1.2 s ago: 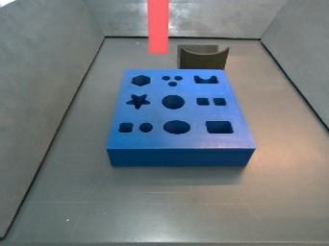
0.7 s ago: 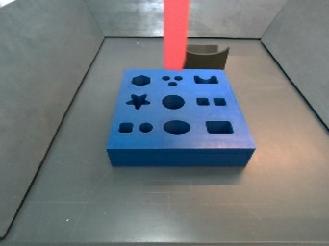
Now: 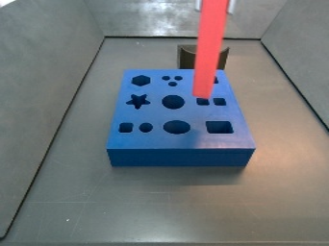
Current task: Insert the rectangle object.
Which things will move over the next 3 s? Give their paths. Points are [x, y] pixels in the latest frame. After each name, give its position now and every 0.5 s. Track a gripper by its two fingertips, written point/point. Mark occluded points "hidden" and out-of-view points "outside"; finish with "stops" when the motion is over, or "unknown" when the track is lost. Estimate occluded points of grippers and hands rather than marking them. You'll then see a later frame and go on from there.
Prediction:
red rectangular peg: [210, 37] [226, 52] [229, 63] [233, 74] [236, 85] [229, 94] [222, 103]
robot gripper: [198, 10]/[231, 13] [214, 27]/[245, 34] [222, 41]/[244, 49] [229, 55]/[243, 64] [237, 70]/[242, 79] [230, 79]/[234, 88] [224, 89]/[226, 98]

